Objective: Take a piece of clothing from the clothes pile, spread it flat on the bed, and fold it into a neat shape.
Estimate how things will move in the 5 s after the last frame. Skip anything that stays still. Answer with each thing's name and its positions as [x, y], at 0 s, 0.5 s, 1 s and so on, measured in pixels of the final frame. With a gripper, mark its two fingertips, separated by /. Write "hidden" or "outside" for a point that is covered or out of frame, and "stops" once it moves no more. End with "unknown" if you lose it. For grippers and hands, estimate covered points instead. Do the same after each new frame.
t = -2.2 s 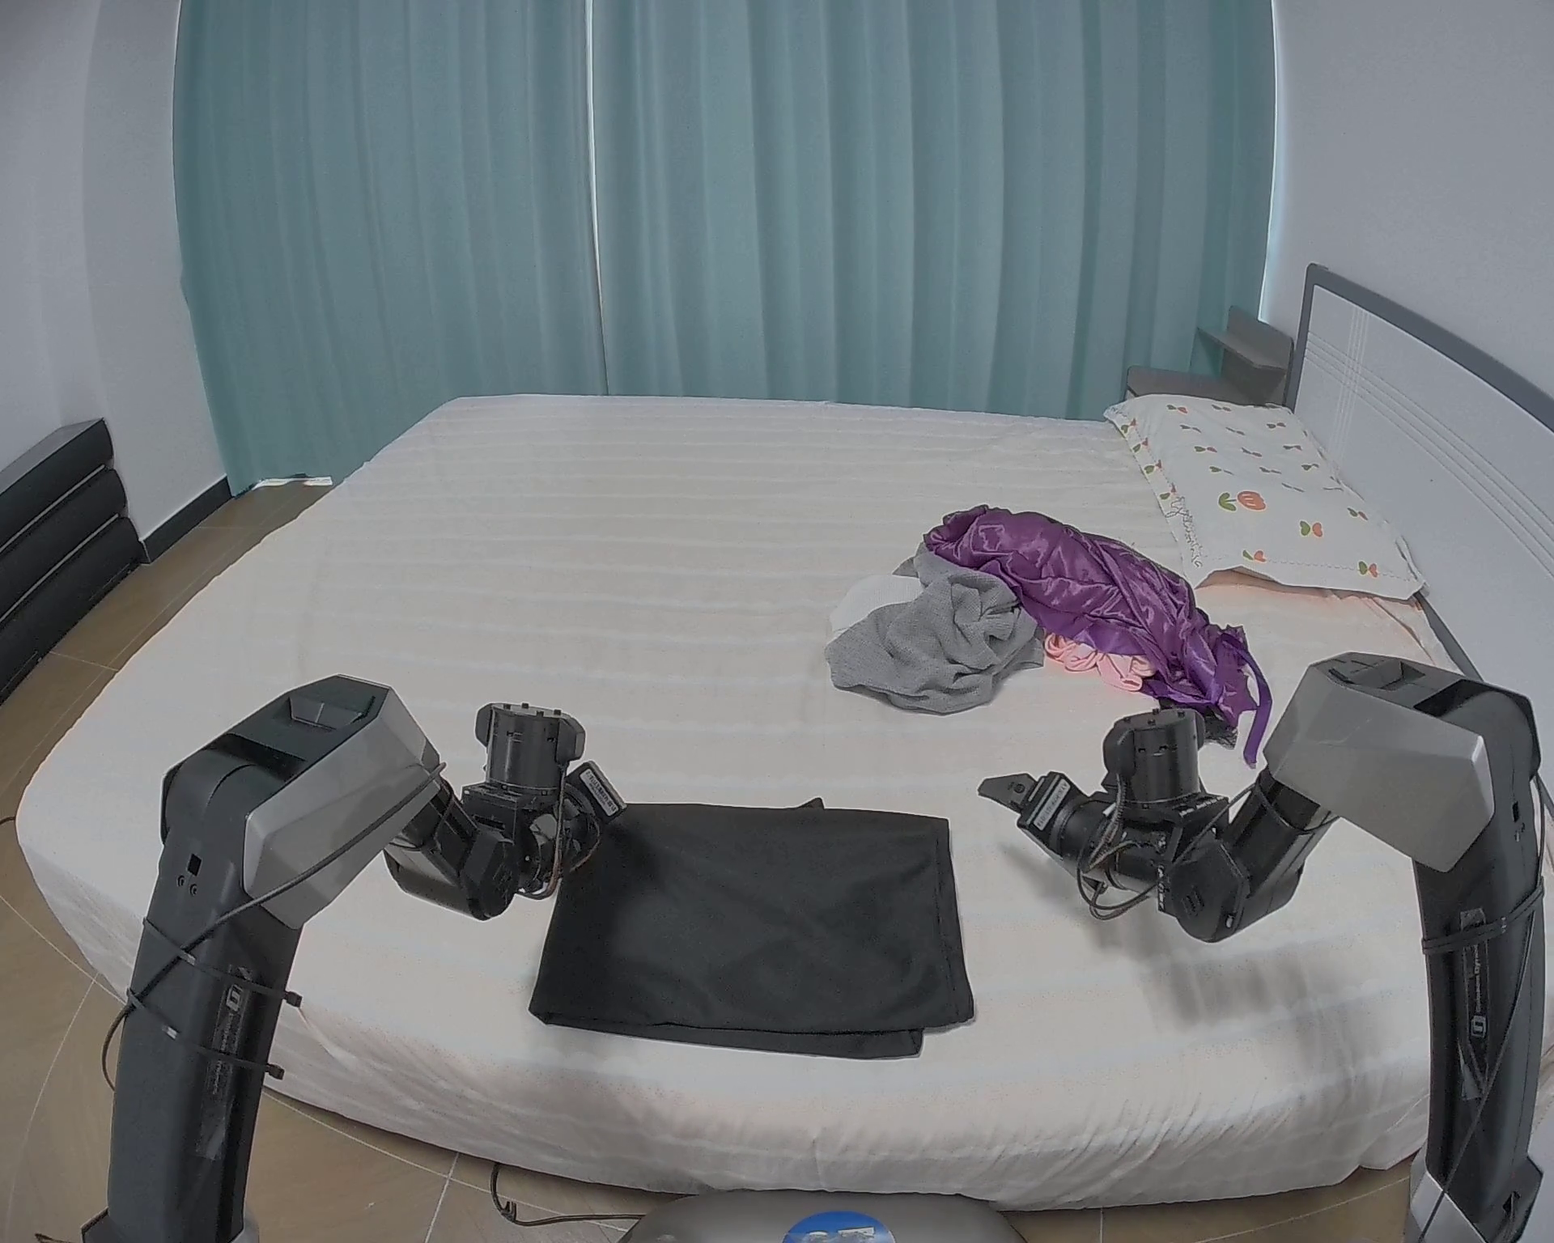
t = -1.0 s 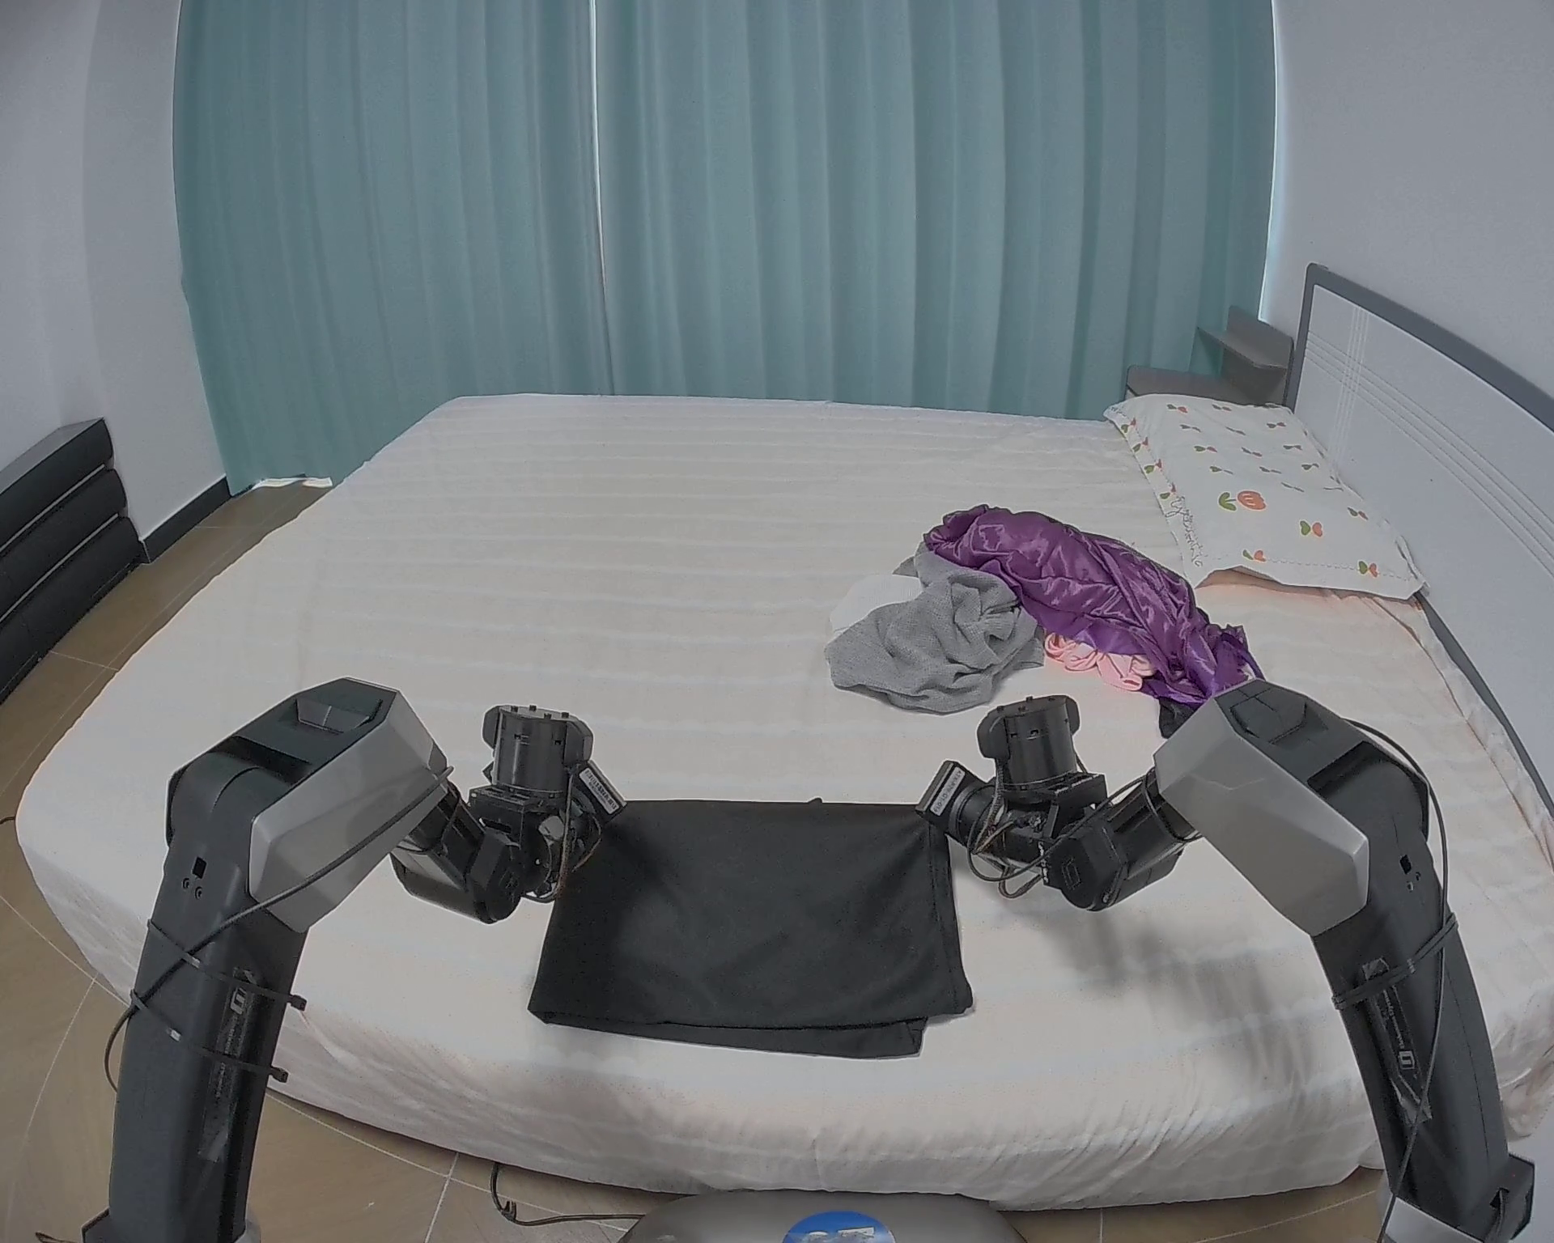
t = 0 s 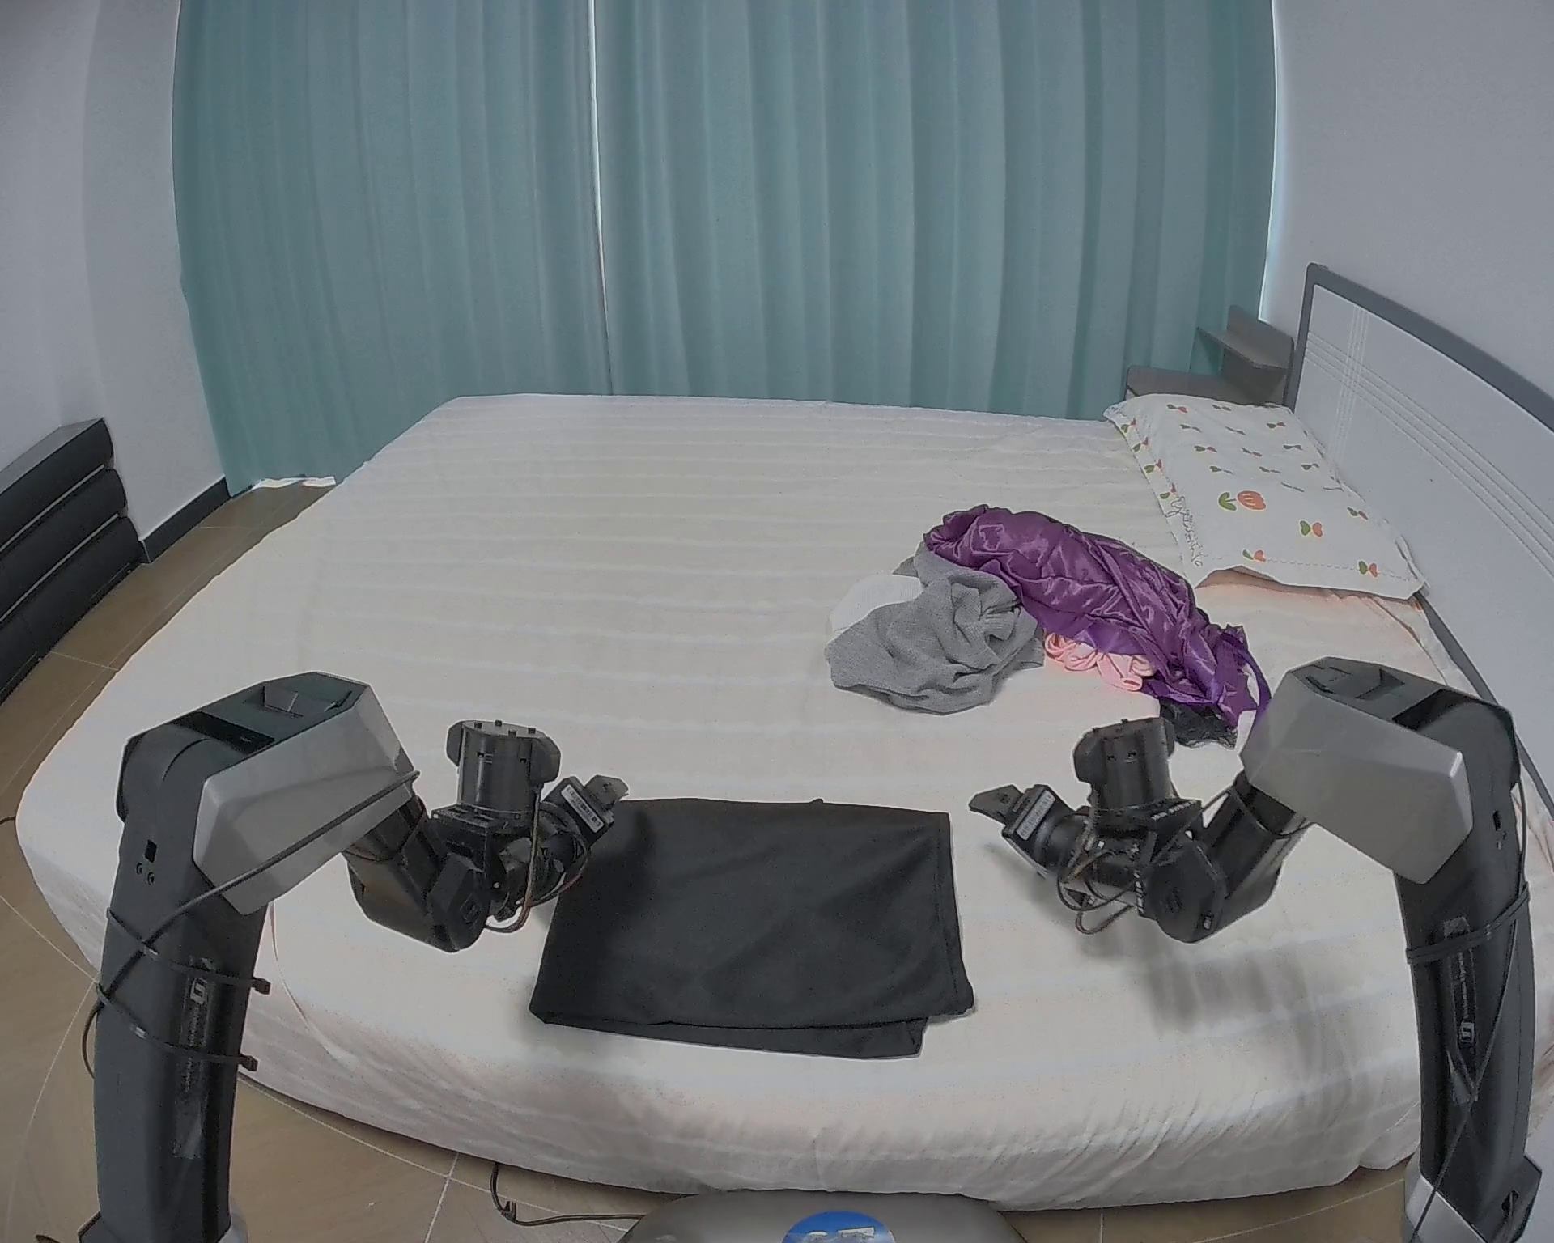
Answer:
folded black garment: [755, 925] [755, 925] [755, 925] [755, 925] [755, 925] [753, 925] [757, 924] [756, 919] [749, 910] [746, 903] [738, 897]
robot's left gripper: [552, 851]/[619, 786] [552, 886]/[636, 847] [553, 892]/[637, 856] [588, 876]/[594, 874] [585, 875]/[590, 872] [581, 867]/[587, 864] [579, 864]/[584, 861] [569, 856]/[574, 853] [563, 849]/[568, 846] [560, 844]/[565, 841] [558, 824]/[563, 821]
robot's right gripper: [980, 803]/[1044, 866] [1074, 820]/[1121, 894] [1074, 827]/[1122, 900] stops

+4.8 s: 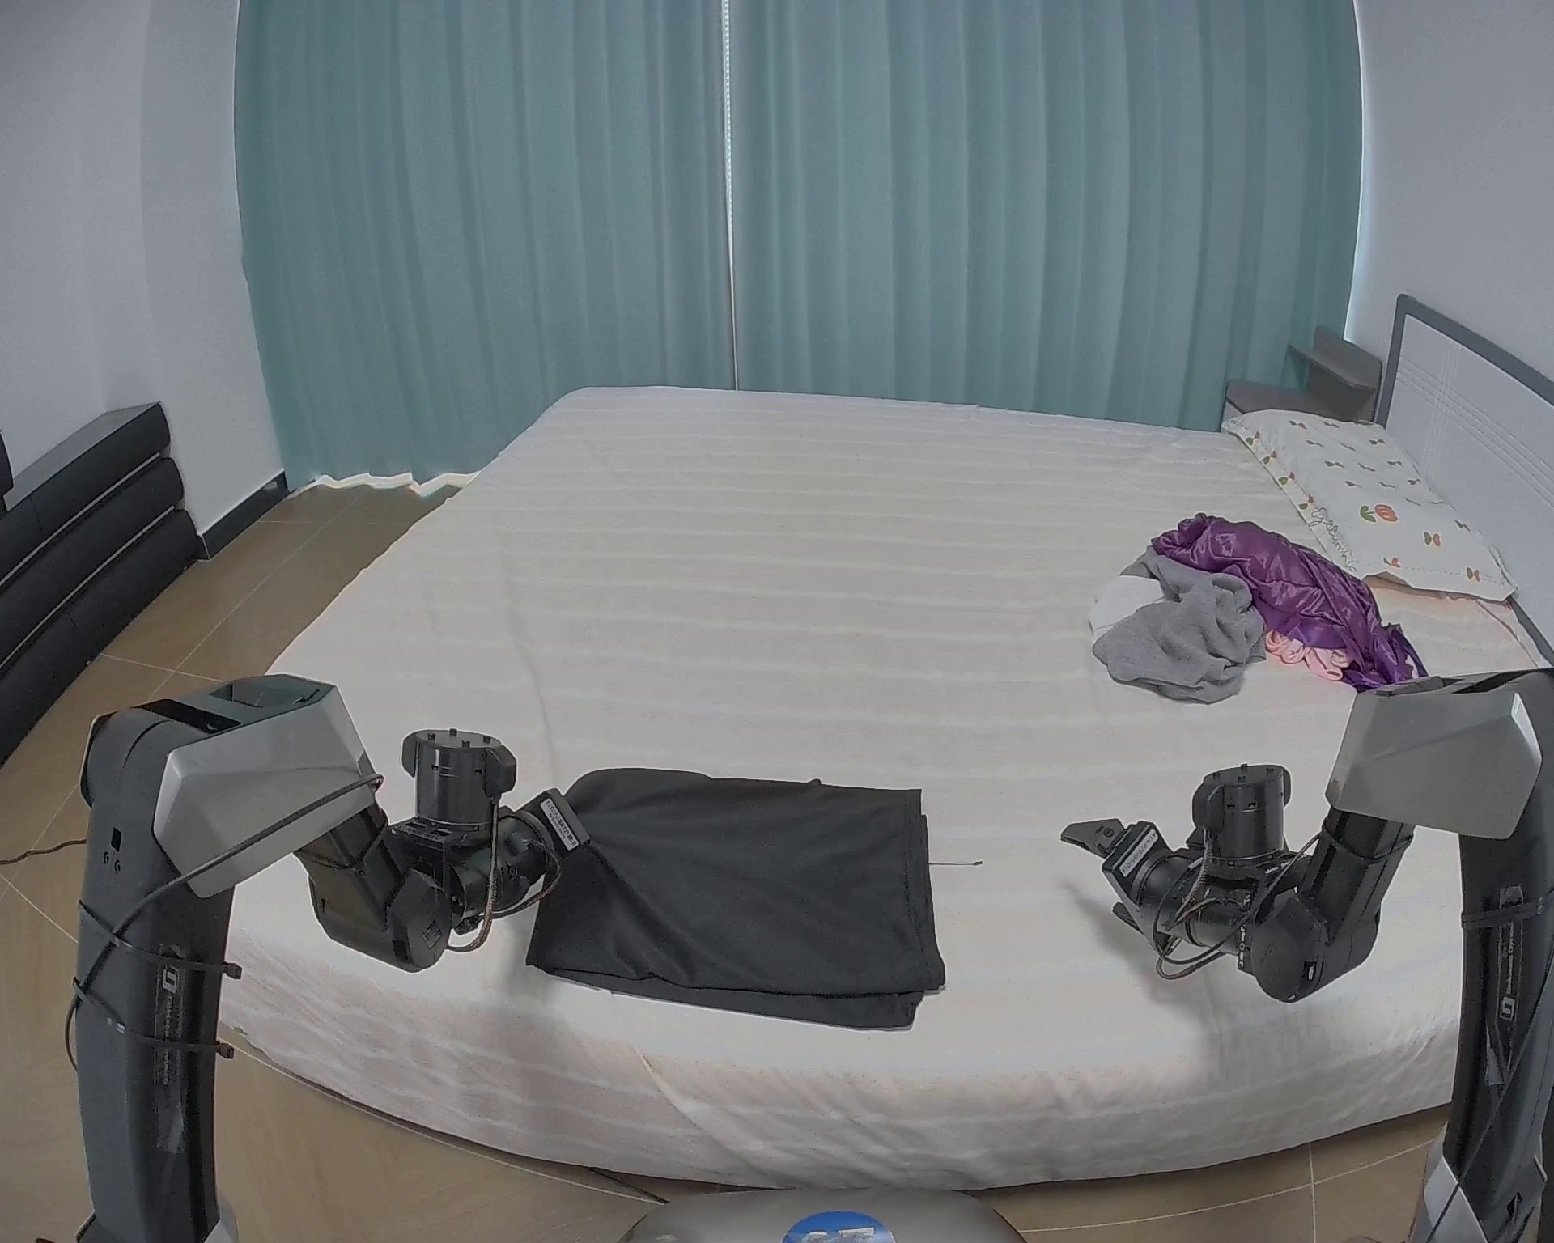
robot's left gripper: [559, 823]/[564, 820] [562, 826]/[566, 823] [529, 855]/[601, 803] [513, 851]/[578, 784] [443, 751]/[513, 680] [287, 628]/[377, 551] [50, 591]/[139, 517] outside outside/[11, 953] [67, 1018]/[175, 1088] [40, 1019]/[136, 1055]
robot's right gripper: [1068, 835]/[1118, 907] [1068, 835]/[1118, 907] [1068, 836]/[1118, 907] [1071, 825]/[1118, 899] [1148, 738]/[1189, 822] [1332, 589]/[1378, 664] [1487, 791]/[1540, 783] [1545, 932]/outside [1488, 1014]/outside [1460, 1045]/[1543, 988] [1460, 1045]/[1543, 988]

